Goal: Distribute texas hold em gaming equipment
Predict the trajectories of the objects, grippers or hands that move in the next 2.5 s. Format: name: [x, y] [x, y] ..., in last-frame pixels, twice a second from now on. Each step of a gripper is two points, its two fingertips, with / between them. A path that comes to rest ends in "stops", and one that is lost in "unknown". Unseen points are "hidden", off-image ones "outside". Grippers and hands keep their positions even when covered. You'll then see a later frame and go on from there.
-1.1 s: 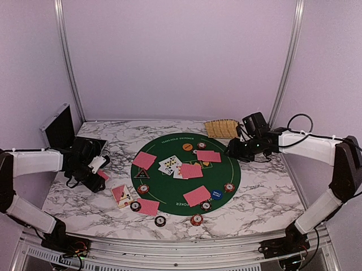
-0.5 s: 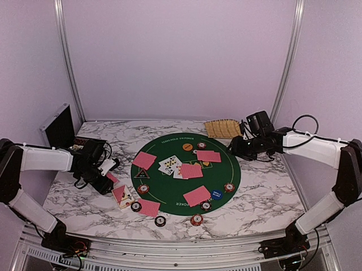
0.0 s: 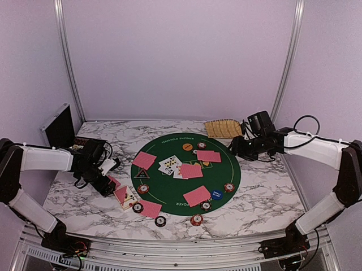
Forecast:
robot's left gripper: [102, 180]/[115, 192] [99, 176]/[113, 190] [85, 148]/[102, 157] [79, 153]/[96, 156] [76, 152]/[94, 152] [74, 150]/[92, 150]
robot's right gripper: [227, 150]/[237, 154] [229, 150]/[240, 155] [247, 143]/[267, 149] [272, 153]/[292, 159] [272, 149]/[293, 153] [270, 144]/[290, 147]

